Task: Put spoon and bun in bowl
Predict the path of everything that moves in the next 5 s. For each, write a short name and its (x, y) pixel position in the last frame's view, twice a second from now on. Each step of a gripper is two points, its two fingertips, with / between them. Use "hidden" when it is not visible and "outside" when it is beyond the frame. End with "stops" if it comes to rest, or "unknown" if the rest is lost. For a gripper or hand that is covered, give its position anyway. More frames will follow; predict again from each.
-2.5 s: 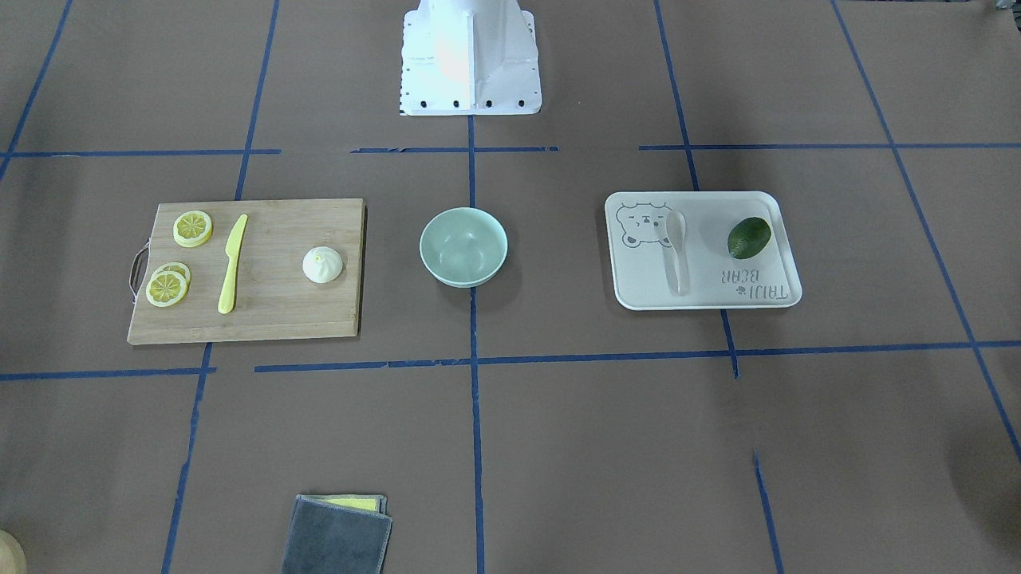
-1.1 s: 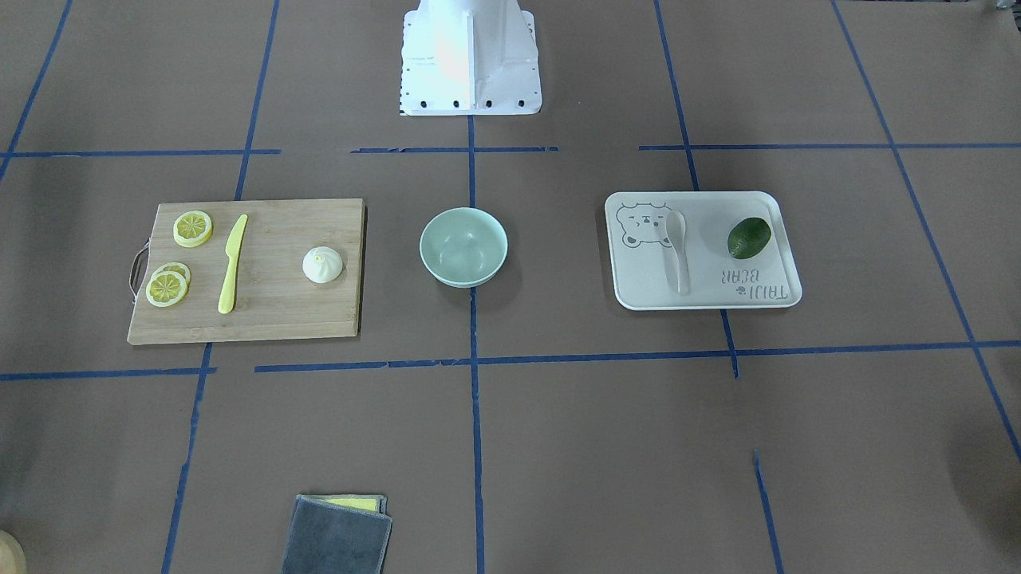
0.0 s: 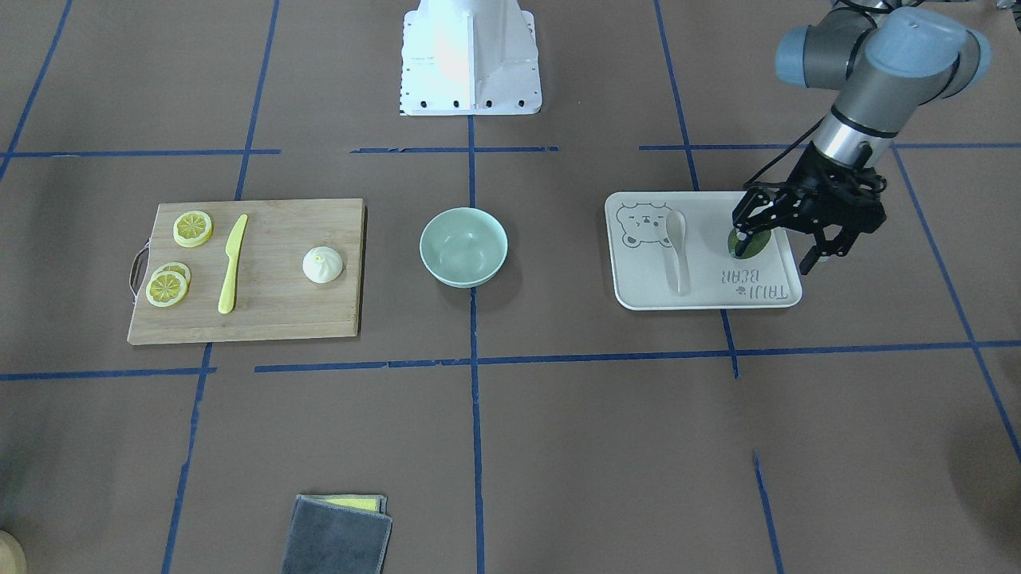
white spoon: (676, 250) (676, 250) (676, 250) (676, 250) (676, 250) (636, 251) (568, 251) (517, 254) (493, 259) (480, 262) (480, 262)
robot's left gripper: (801, 272)/(741, 255) (720, 269)/(666, 265) (708, 270)/(657, 267) (704, 272)/(659, 271) (686, 274)/(672, 274) (672, 265)/(662, 265) (609, 264)/(599, 267) (518, 271)/(509, 276) (504, 260)/(488, 266) (564, 227)/(505, 229) (759, 269)/(689, 248)

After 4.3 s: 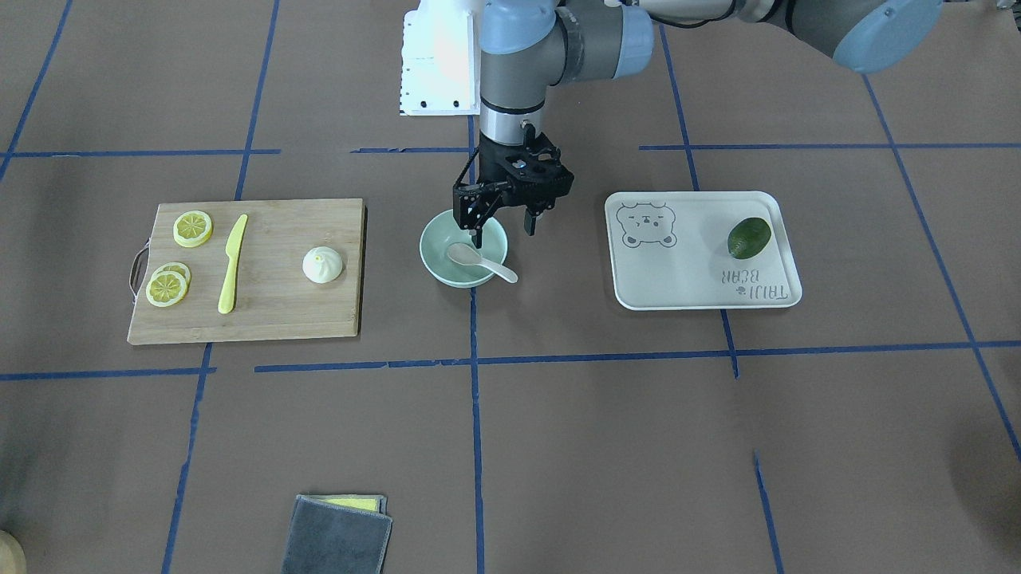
white round bun: (322, 265) (322, 265) (322, 265) (322, 265) (322, 265) (322, 265) (322, 265) (355, 256) (405, 244) (447, 235) (458, 236)
robot's left gripper: (524, 240)/(482, 251) (645, 245)/(580, 235) (920, 281)/(843, 254) outside outside stops
robot's right gripper: outside outside (34, 248)/outside (137, 229)/(68, 262) (271, 240)/(209, 261) (346, 251)/(293, 266) (335, 269)/(315, 274) (362, 266)/(350, 269) (437, 244)/(430, 246) (464, 234)/(433, 239) (475, 226)/(416, 237)

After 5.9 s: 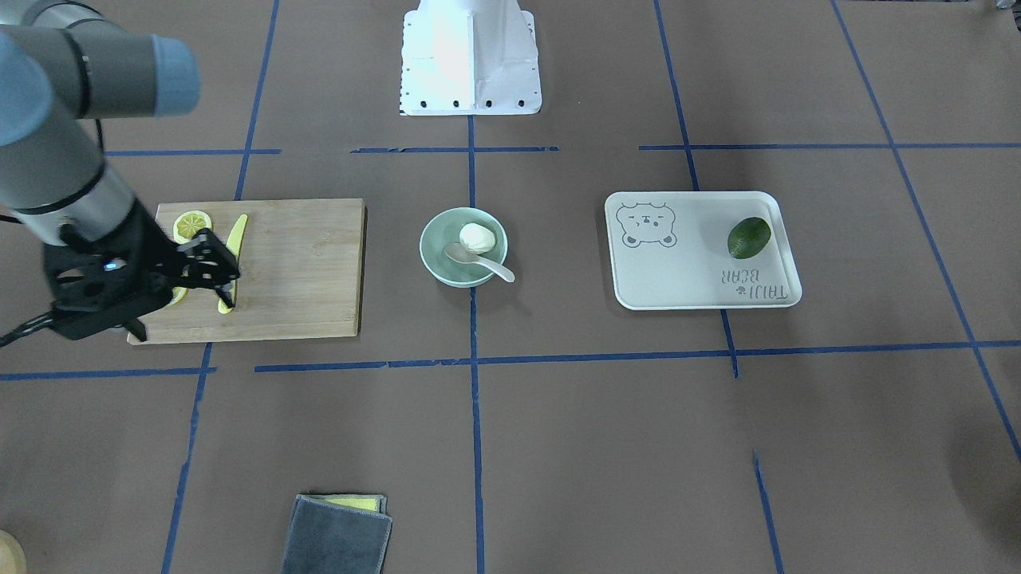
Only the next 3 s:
robot's right gripper: (226, 304)/(147, 334) outside outside outside stops

